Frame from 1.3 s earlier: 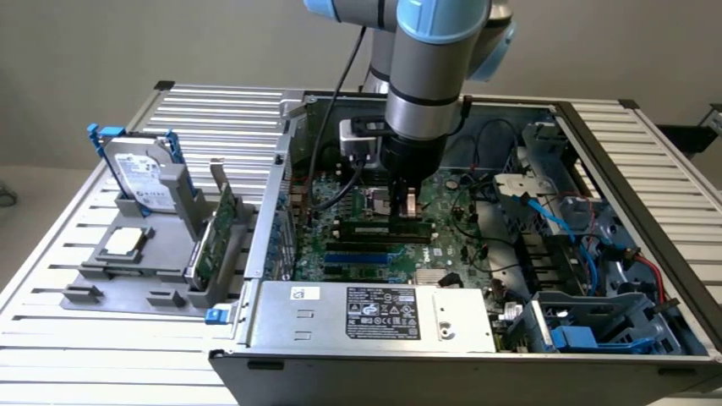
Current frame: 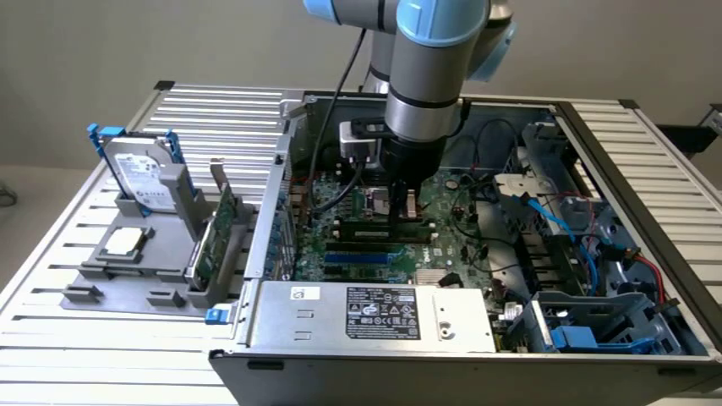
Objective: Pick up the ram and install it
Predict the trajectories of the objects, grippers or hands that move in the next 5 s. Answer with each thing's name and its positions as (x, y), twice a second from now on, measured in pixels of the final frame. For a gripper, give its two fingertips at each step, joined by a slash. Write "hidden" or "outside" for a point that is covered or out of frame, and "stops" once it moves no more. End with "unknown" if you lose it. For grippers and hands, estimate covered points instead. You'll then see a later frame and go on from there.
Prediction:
gripper: (394, 224)/(395, 232) (392, 217)/(395, 235) (391, 210)/(395, 231) (391, 204)/(395, 225) (392, 207)/(395, 222) (393, 214)/(393, 216) (393, 214)/(393, 215) (393, 214)/(393, 215) (393, 214)/(393, 215) (388, 215)/(388, 216) (374, 217)/(374, 217)

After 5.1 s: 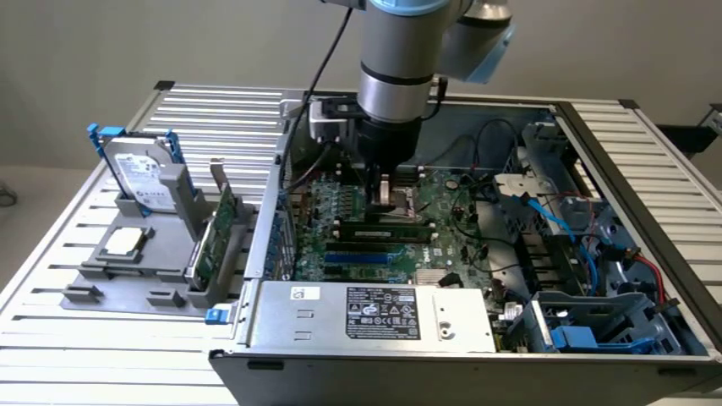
gripper: (371, 217)/(371, 218) (364, 221)/(364, 221) (364, 220)/(364, 220) (366, 219)/(366, 220) (367, 219)/(367, 220) (367, 221)/(367, 221) (367, 223)/(367, 223) (367, 224)/(367, 224) (367, 224)/(367, 224) (371, 214)/(371, 215) (385, 211)/(385, 212)

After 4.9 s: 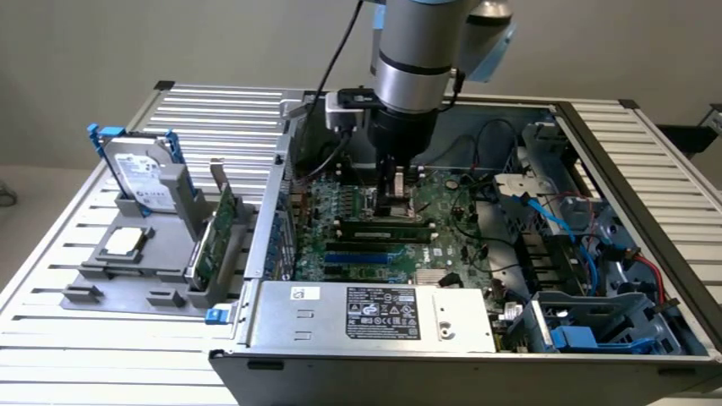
gripper: (382, 211)/(382, 212) (397, 211)/(397, 212) (404, 212)/(404, 212) (404, 216)/(404, 216) (406, 218)/(406, 218) (405, 222)/(405, 222) (405, 225)/(405, 225) (405, 225)/(405, 226) (404, 227)/(404, 228) (405, 222)/(405, 223) (404, 220)/(404, 221)

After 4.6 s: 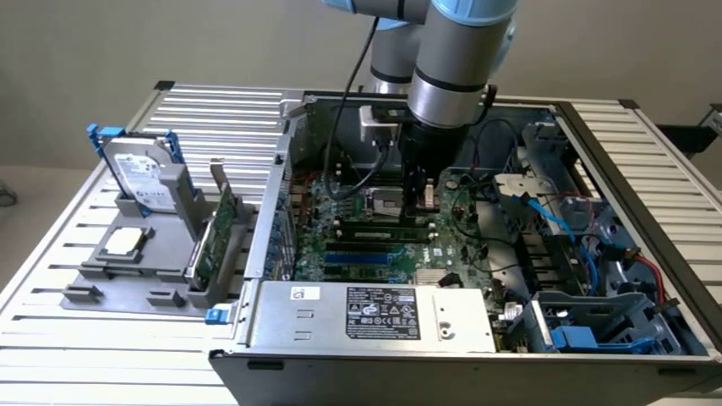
gripper: (406, 221)/(406, 221) (403, 221)/(403, 221) (395, 222)/(395, 222) stops

